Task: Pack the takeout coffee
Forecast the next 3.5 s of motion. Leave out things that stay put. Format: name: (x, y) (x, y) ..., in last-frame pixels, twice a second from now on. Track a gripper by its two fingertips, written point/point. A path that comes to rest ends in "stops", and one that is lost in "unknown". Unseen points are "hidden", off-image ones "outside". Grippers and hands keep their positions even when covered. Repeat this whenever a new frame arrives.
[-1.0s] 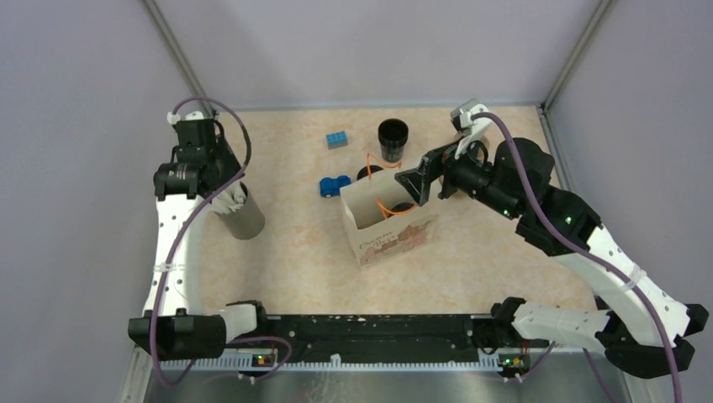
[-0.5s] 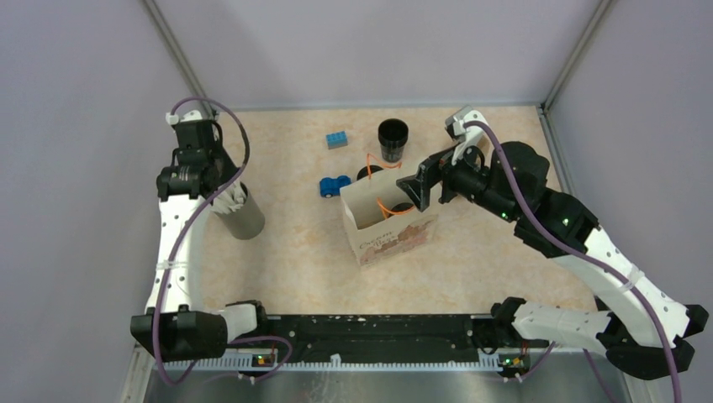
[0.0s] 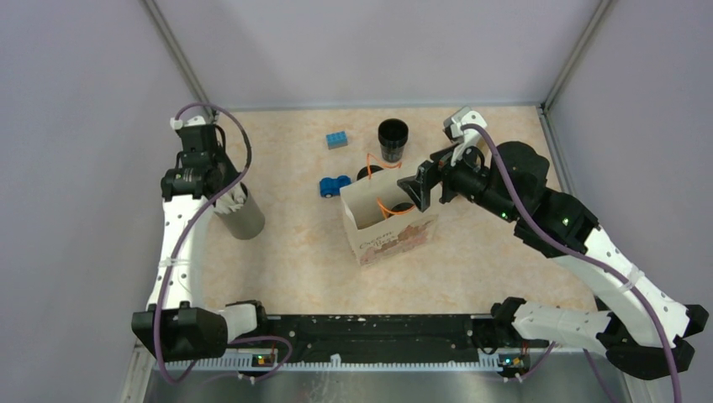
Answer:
white wrapped straw: (232, 205) (229, 197) (223, 177) (279, 157) (320, 161) (344, 176) (363, 188) (366, 200)
robot's left gripper: (227, 178)/(230, 176) (222, 163)/(222, 163) (207, 147)/(207, 147) (234, 126)/(234, 126) (285, 145)/(285, 145) (300, 151)/(300, 151) (345, 163)/(345, 163) (327, 142)/(346, 146)
robot's right gripper: (400, 179)/(431, 155) (400, 180)/(431, 155) (406, 177)/(438, 153) (416, 156)/(453, 136) (415, 152)/(454, 133) (425, 152)/(465, 135) (436, 153)/(476, 137) (426, 161)/(465, 145)

